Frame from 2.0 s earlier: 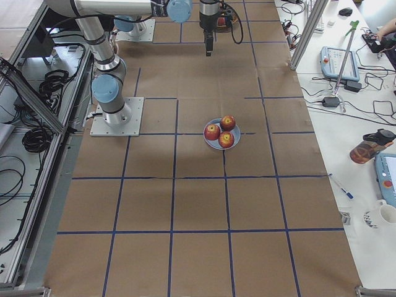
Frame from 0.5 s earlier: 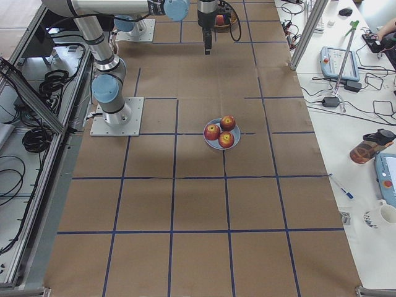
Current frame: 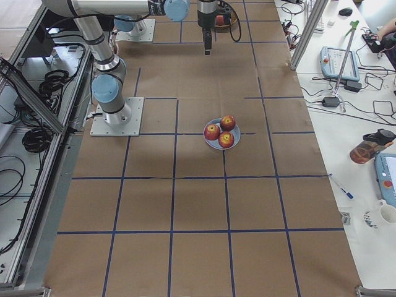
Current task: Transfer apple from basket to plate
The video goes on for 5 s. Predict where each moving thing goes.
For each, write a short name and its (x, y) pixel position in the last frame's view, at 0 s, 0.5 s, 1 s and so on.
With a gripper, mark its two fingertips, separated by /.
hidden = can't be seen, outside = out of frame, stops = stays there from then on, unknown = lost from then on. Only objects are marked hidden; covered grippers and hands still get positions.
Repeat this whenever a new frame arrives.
red-yellow apple: (220, 20) (220, 20) (220, 20) (220, 20) (220, 20) (220, 20) hidden hidden hidden hidden (218, 51)
right gripper: outside outside outside outside outside (222, 24)/(221, 18) (221, 22)/(221, 16) (221, 19)/(221, 14) (221, 18)/(220, 13) (221, 36)/(220, 30) (220, 54)/(220, 48)

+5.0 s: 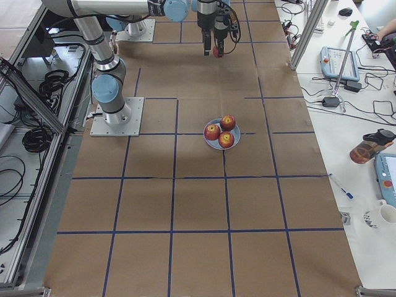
red-yellow apple: (218, 51) (218, 56) (217, 60) (217, 64) stops
left gripper: (207, 55)/(207, 50) (207, 55)/(207, 50) (207, 55)/(207, 50) (207, 55)/(207, 50) (206, 54)/(207, 49) (206, 52)/(207, 48) (208, 52)/(208, 47) (210, 51)/(211, 46) (213, 51)/(213, 46) (215, 57)/(215, 52) (217, 64)/(217, 58)
right gripper: (220, 56)/(220, 50) (220, 61)/(219, 54) (219, 66)/(219, 59) (219, 69)/(218, 62) outside outside outside outside outside outside outside

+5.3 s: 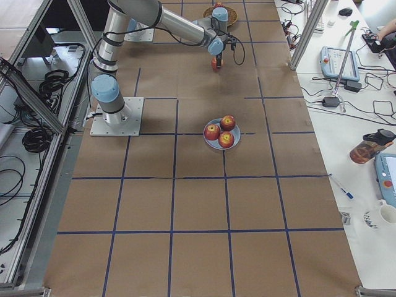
red-yellow apple: (217, 64) (219, 68) (220, 72) (222, 75) (222, 98) (222, 118) (223, 122) stops
left gripper: (218, 68)/(218, 62) (221, 72)/(220, 66) (223, 77)/(222, 70) (225, 81)/(224, 74) (226, 103)/(225, 95) (227, 123)/(225, 114) (228, 127)/(226, 118) (228, 125)/(226, 116) (228, 120)/(226, 111) (228, 115)/(226, 106) (220, 92)/(219, 84)

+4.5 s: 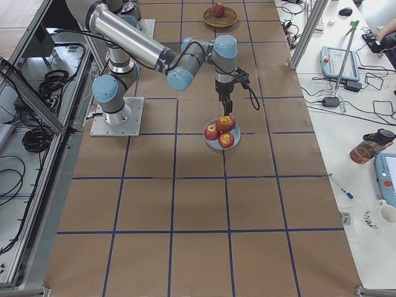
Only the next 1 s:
left gripper: (228, 115)/(226, 106) (220, 92)/(219, 84) (213, 68)/(212, 63)

